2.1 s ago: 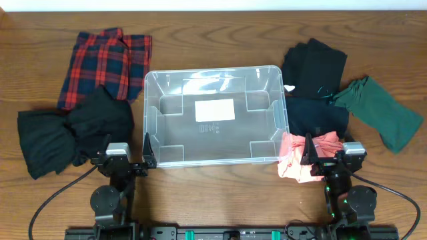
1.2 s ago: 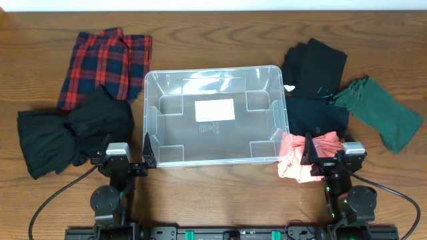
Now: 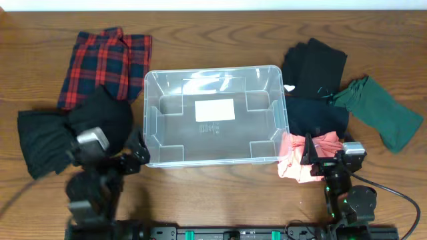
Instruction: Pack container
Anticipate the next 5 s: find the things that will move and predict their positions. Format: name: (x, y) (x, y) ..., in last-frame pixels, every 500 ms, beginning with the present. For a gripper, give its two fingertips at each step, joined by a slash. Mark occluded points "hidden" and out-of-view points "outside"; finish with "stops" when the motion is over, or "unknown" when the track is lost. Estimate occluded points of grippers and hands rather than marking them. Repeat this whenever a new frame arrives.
black folded garment: (75, 132) (75, 132) (75, 132) (75, 132) (75, 132) (77, 131) (74, 121) (67, 101) (65, 82) (137, 89) (209, 96)
robot's left gripper: (103, 134)/(138, 125) (84, 108)/(119, 92) (30, 153)/(44, 119) (3, 167)/(13, 134) (25, 166)/(38, 141) (10, 164)/(28, 140) (38, 145)/(44, 134) (45, 127)/(45, 126) (41, 75)/(42, 75) (111, 71)/(111, 70) (201, 76)/(202, 75)

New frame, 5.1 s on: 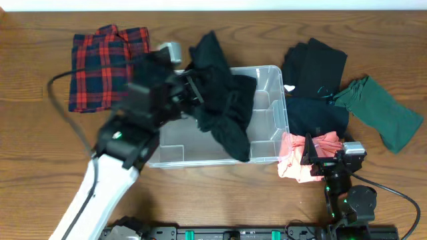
black folded garment: (223, 97) (227, 109) (226, 125) (225, 133) (226, 132) (229, 124) (227, 111) (221, 107) (215, 107) stops
clear plastic bin: (216, 116) (218, 119) (222, 123) (223, 125) (224, 125) (224, 119) (223, 104) (219, 100) (213, 102) stops
robot's left gripper: (210, 73)/(211, 73) (225, 76)/(226, 76) (193, 112)/(211, 104) (164, 102)/(187, 94) (202, 120)/(219, 121) (212, 117)/(228, 118) (207, 101)/(221, 99) (205, 100)/(221, 96) (173, 89)/(198, 85) (87, 82)/(109, 66) (52, 92)/(66, 73)

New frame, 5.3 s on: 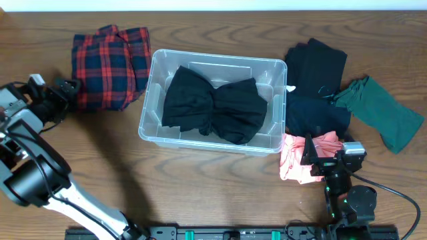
black folded garment: (215, 107) (215, 107) (215, 107) (215, 107) (215, 107) (215, 107) (213, 107) (201, 106) (191, 105) stops
red and navy plaid garment: (109, 69) (113, 66) (112, 61) (106, 55) (191, 56) (274, 90) (249, 103) (220, 105) (212, 106) stops
clear plastic bin: (213, 102) (213, 102) (213, 102) (213, 102) (213, 102) (213, 102) (212, 102) (203, 104) (192, 102) stops
robot's left gripper: (68, 99)/(78, 81) (88, 86)/(95, 77) (99, 80)/(99, 79) (70, 35)/(70, 35) (194, 46)/(195, 46) (259, 86)/(260, 86) (211, 108)/(213, 109) (177, 112)/(178, 112) (151, 105)/(177, 101) (177, 104)/(185, 103) (205, 121)/(212, 120)

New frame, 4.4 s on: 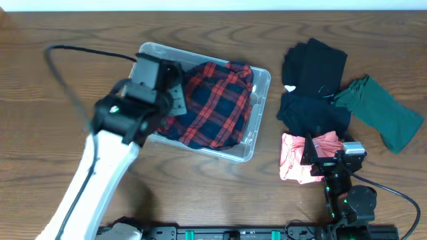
black folded garment: (191, 105) (191, 105) (193, 103) (193, 103) (193, 104) (195, 102) (202, 93) (209, 83) (204, 85) (199, 87) (196, 87)
red and navy plaid garment: (212, 106) (214, 107) (217, 105) (217, 108) (217, 110) (218, 109) (227, 96) (235, 83) (229, 85) (223, 88) (218, 90)
clear plastic bin: (192, 102) (193, 101) (195, 100) (195, 100) (195, 101) (197, 100) (205, 90) (212, 81) (207, 83) (202, 85) (201, 87)
robot's left gripper: (169, 96)/(178, 95) (203, 122)/(210, 122) (208, 114)/(221, 114) (225, 73)/(241, 74) (226, 92)/(240, 93) (193, 96)/(213, 98) (192, 121)/(209, 120) (206, 103)/(221, 97) (199, 110)/(213, 102) (189, 107)/(210, 103) (126, 84)/(155, 82)

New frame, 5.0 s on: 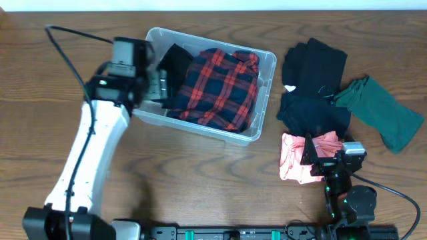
black folded garment: (196, 87) (196, 87) (195, 86) (188, 84) (185, 82) stops
red and navy plaid garment: (218, 90) (218, 90) (216, 89) (209, 84) (205, 81) stops
clear plastic bin: (201, 87) (201, 87) (199, 86) (192, 84) (188, 82) stops
robot's left gripper: (126, 84)/(155, 82) (114, 91)/(137, 91) (125, 103)/(131, 103) (120, 113)/(123, 112) (97, 113)/(131, 105) (72, 85)/(114, 74) (48, 105)/(98, 92) stops
robot's right gripper: (307, 133)/(344, 133) (307, 133)/(344, 133) (307, 133)/(344, 133) (307, 133)/(344, 133) (307, 133)/(344, 133) (307, 133)/(344, 133) (304, 134)/(338, 133) (293, 138)/(319, 133) (300, 98)/(334, 97) (366, 73)/(394, 90) (414, 115)/(422, 141)

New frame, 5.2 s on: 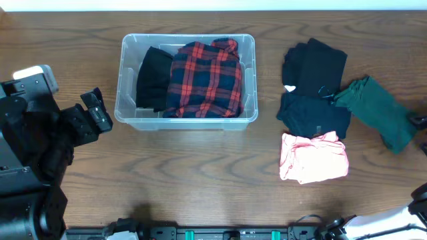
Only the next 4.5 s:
green folded garment: (381, 112) (378, 111) (375, 109) (366, 89) (311, 44) (177, 53) (162, 73) (170, 80) (175, 81) (175, 81)
robot's right gripper: (415, 119)/(423, 144) (406, 127)/(416, 149) (391, 123)/(396, 132) (407, 90)/(407, 90) (316, 28)/(316, 28) (184, 49)/(184, 49) (172, 70)/(172, 70) (201, 85)/(203, 86) (207, 73)/(217, 70) (206, 72)/(213, 69)

